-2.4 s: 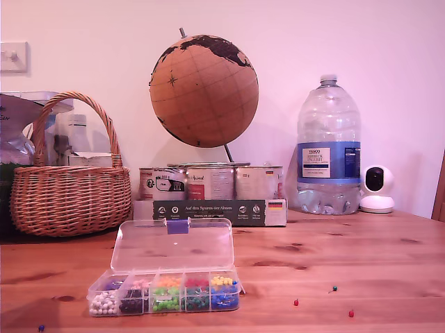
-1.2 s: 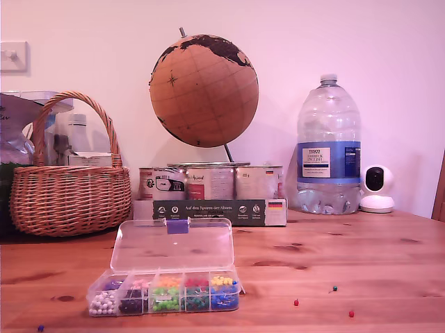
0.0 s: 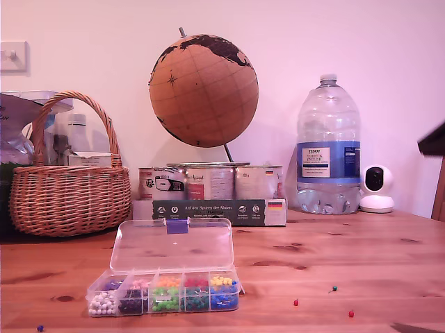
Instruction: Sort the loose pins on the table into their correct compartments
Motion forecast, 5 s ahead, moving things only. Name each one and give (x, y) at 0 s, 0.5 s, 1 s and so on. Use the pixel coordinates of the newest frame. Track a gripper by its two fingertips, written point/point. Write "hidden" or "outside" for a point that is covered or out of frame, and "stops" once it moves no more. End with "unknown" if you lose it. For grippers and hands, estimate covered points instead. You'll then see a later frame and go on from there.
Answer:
left gripper: outside outside (5, 282)/(17, 276) (23, 308)/(43, 299) (29, 319)/(50, 308) (29, 329)/(50, 319) (29, 332)/(49, 325) (33, 332)/(49, 325) (32, 332)/(40, 330) (31, 332)/(36, 331) (32, 311)/(38, 308)
right gripper: (422, 152)/(419, 145) (425, 152)/(421, 144) (430, 172)/(426, 164) stops

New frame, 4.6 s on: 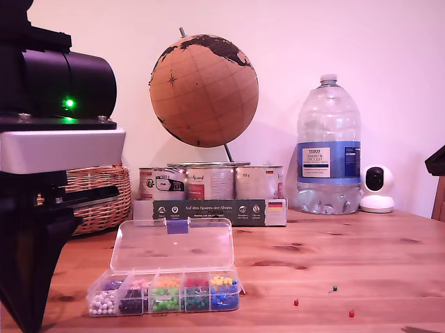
left gripper: (31, 332)/(36, 331) (40, 303)/(47, 300) (78, 270)/(84, 267) (96, 261)/(102, 257) (114, 251)/(120, 247) (116, 257)/(122, 253) (116, 263)/(122, 258) (110, 263)/(117, 257) (107, 233)/(113, 229) (114, 152)/(119, 148) (133, 102)/(138, 97)
right gripper: (430, 172)/(426, 164) (430, 172)/(426, 164) (430, 172)/(426, 164) (430, 172)/(426, 164) (430, 172)/(426, 164) (430, 172)/(426, 164) (430, 172)/(426, 164) (430, 172)/(426, 163) (429, 165)/(425, 157) (425, 141)/(420, 133) (402, 148)/(395, 142)

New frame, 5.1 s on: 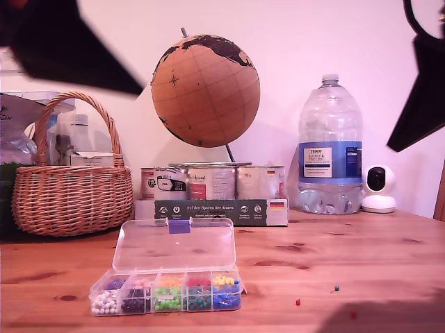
left gripper: (138, 94)/(142, 89) (161, 141)/(166, 134) (169, 160)/(173, 152) (172, 169)/(176, 162) (172, 170)/(176, 162) (172, 170)/(176, 162) (171, 174)/(175, 165) (168, 179)/(172, 171) (168, 181)/(172, 172) (165, 186)/(169, 178) (162, 192)/(166, 184)
right gripper: (396, 151)/(389, 146) (380, 183)/(373, 178) (374, 223)/(364, 217) (367, 257)/(355, 250) (348, 261)/(336, 254) (347, 275)/(336, 268) (344, 293)/(332, 285) (342, 291)/(331, 284) (342, 292)/(332, 286) (343, 292)/(335, 288) (343, 292)/(336, 289)

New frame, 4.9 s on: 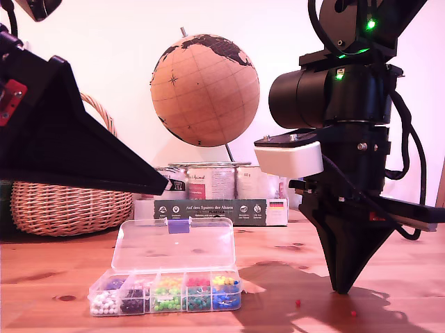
left gripper: (162, 192)/(166, 184) (162, 192)/(166, 184) (161, 193)/(165, 185) (151, 203)/(156, 196) (123, 235)/(128, 227) (89, 272)/(96, 264) stops
right gripper: (343, 292)/(336, 289) (342, 292)/(336, 289) (340, 290)/(334, 287) (342, 287)/(337, 284) (295, 251)/(290, 249) (236, 208)/(232, 205) (199, 205)/(195, 203) (195, 232)/(191, 230) (194, 249)/(189, 245) (188, 264)/(183, 261) (193, 273)/(188, 269)

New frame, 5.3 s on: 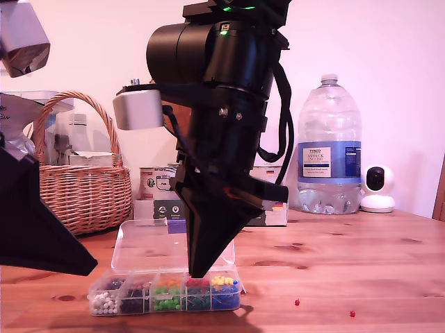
left gripper: (88, 273)/(95, 264) (88, 273)/(95, 264) (88, 273)/(95, 264) (88, 273)/(95, 264) (88, 273)/(95, 264) (88, 272)/(95, 264) (89, 271)/(96, 262) (90, 268)/(97, 259) (91, 265)/(98, 257) (92, 262)/(99, 254) (92, 261)/(99, 253)
right gripper: (197, 277)/(193, 274) (199, 276)/(194, 271) (201, 275)/(195, 269) (216, 278)/(209, 272) (244, 280)/(236, 275) (267, 265)/(259, 261) (291, 264)/(280, 260) (287, 268)/(277, 264) (295, 278)/(284, 274) (300, 281)/(289, 276) (299, 284)/(288, 278)

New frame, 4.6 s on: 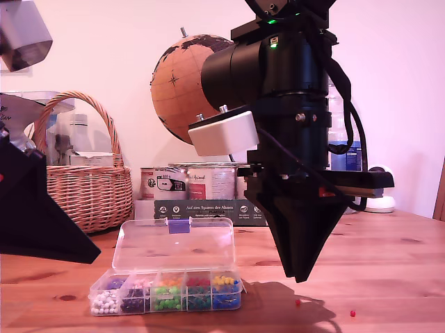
left gripper: (92, 262)/(99, 253) (92, 261)/(99, 253) (92, 260)/(99, 251) (95, 256)/(102, 248) stops
right gripper: (301, 282)/(290, 276) (299, 284)/(288, 278) (304, 296)/(292, 289) (301, 298)/(289, 291) (300, 298)/(288, 291) (300, 298)/(288, 291) (300, 298)/(288, 291) (301, 299)/(289, 292) (304, 303)/(292, 296) (306, 306)/(294, 299) (305, 306)/(293, 300)

